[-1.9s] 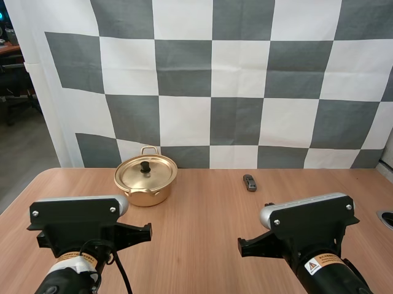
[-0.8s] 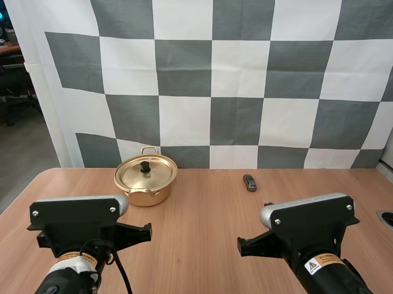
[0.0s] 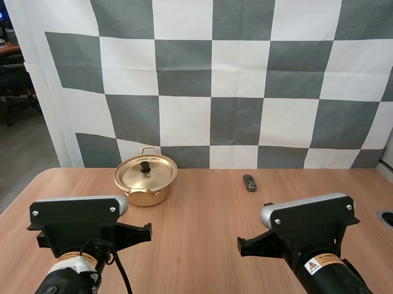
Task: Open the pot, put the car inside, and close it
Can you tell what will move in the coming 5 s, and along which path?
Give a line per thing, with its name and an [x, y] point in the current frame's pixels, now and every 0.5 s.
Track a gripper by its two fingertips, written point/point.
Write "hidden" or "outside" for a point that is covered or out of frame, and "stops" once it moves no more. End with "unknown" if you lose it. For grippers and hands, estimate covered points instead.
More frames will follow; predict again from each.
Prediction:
robot's left gripper: [112, 209]/[112, 209] [112, 209]/[112, 209] [112, 209]/[112, 209] [112, 209]/[112, 209] [112, 209]/[112, 209] [112, 209]/[112, 209] [112, 209]/[112, 209] [112, 209]/[112, 209] [110, 197]/[110, 197] [90, 120]/[90, 120] [73, 79]/[73, 79]
robot's right gripper: [269, 210]/[269, 210] [269, 210]/[269, 210] [269, 210]/[269, 210] [269, 210]/[269, 210] [269, 210]/[269, 210] [269, 210]/[269, 210] [269, 210]/[269, 210] [269, 211]/[269, 210] [279, 198]/[279, 198] [308, 119]/[308, 119] [303, 78]/[303, 78]

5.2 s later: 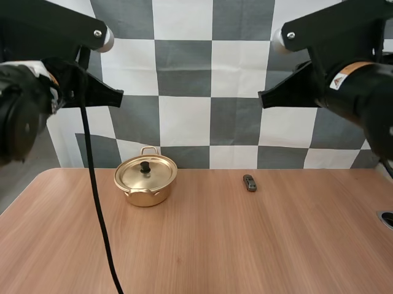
robot's left gripper: [72, 73]/[72, 73] [101, 80]/[101, 80] [126, 119]/[126, 119] [130, 129]/[130, 129] [119, 132]/[143, 143] [133, 146]/[156, 153] [135, 154]/[157, 160] [138, 157]/[160, 162] [138, 167]/[160, 172] [138, 167]/[159, 172] [141, 169]/[150, 171]
robot's right gripper: [299, 73]/[299, 73] [290, 77]/[290, 77] [281, 88]/[281, 88] [276, 121]/[276, 121] [275, 119]/[276, 119] [275, 119]/[275, 119] [275, 125]/[275, 125] stops

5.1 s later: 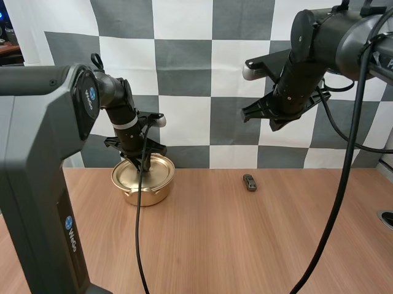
gold pot lid with black knob: [143, 171] [143, 121] [129, 40] [101, 34] [104, 45] [105, 46] [105, 46] [104, 46] [105, 47] [101, 42] [91, 32]
small dark grey toy car: [250, 183] [250, 183] [250, 183] [250, 183] [250, 183] [250, 183] [250, 183] [250, 183] [246, 184] [233, 149] [216, 115]
robot's left gripper: [140, 168]/[149, 169] [141, 130]/[150, 132] [129, 57]/[142, 60] outside [92, 28]/[110, 34] [92, 31]/[110, 37] [92, 33]/[110, 39] [92, 33]/[110, 39] [92, 33]/[110, 39] [91, 31]/[109, 37] [73, 9]/[95, 16]
robot's right gripper: [275, 126]/[275, 126] [272, 120]/[272, 120] [262, 140]/[262, 140] [257, 161]/[257, 161] [249, 171]/[269, 161] [238, 187]/[258, 177] [244, 187]/[265, 178] [246, 195]/[266, 188] [241, 196]/[250, 193] [236, 156]/[246, 152] [215, 118]/[225, 115]

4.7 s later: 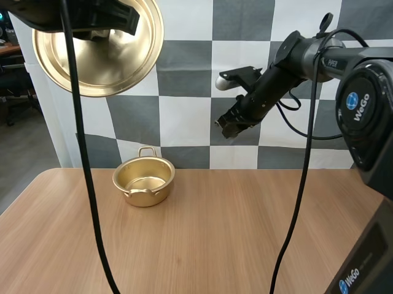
gold pot lid with black knob: [98, 39] [84, 26] [63, 23] [37, 17] stops
small dark grey toy car: [226, 128] [207, 106] [170, 131] [153, 154] [141, 159] [133, 171] [138, 172] [140, 174] [143, 173] [143, 173] [147, 175]
robot's left gripper: [83, 22]/[103, 28] [70, 8]/[92, 15] [36, 4]/[62, 13] outside stops
robot's right gripper: [225, 135]/[235, 131] [206, 112]/[216, 110] [164, 141]/[173, 136] [157, 159]/[165, 155] [149, 157]/[156, 154] [137, 179]/[144, 174] [139, 177]/[146, 172] [142, 180]/[149, 175] [145, 179]/[152, 174] stops

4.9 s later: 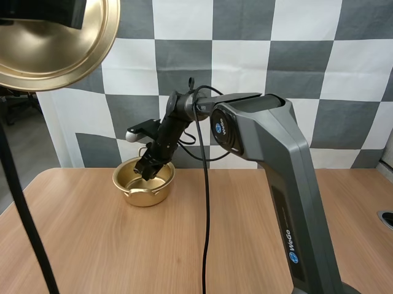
gold pot lid with black knob: [37, 17] [37, 17] [37, 17] [43, 23] [83, 53] [118, 123] [132, 153] [142, 161] [144, 163] [143, 164] [143, 167]
small dark grey toy car: [144, 173] [154, 183] stops
robot's left gripper: outside outside outside outside/[44, 8] [77, 45]/[94, 51] [118, 120]/[129, 123] [131, 145]/[139, 148] [141, 154]/[150, 156] [142, 158]/[150, 160] stops
robot's right gripper: [145, 178]/[152, 173] [141, 185]/[156, 174] [138, 177]/[152, 166] [138, 112]/[157, 101] [215, 19]/[245, 14] outside outside outside outside stops

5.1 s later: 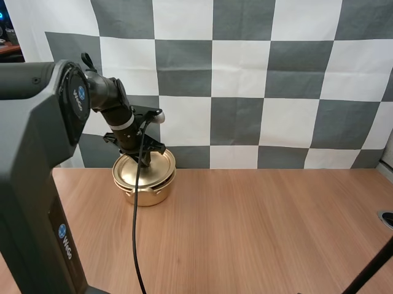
robot's left gripper: [141, 160]/[150, 162] [142, 164]/[150, 166] [141, 165]/[149, 167] [135, 164]/[155, 171] [134, 161]/[156, 167] [137, 142]/[158, 149] [122, 72]/[124, 73] [88, 23]/[89, 23] [73, 40]/[74, 40] [66, 56]/[67, 56] [87, 130]/[87, 130]
robot's right gripper: outside outside outside outside outside outside outside [288, 46]/[289, 46] [280, 48]/[280, 48] [272, 106]/[272, 106] [257, 146]/[257, 146]

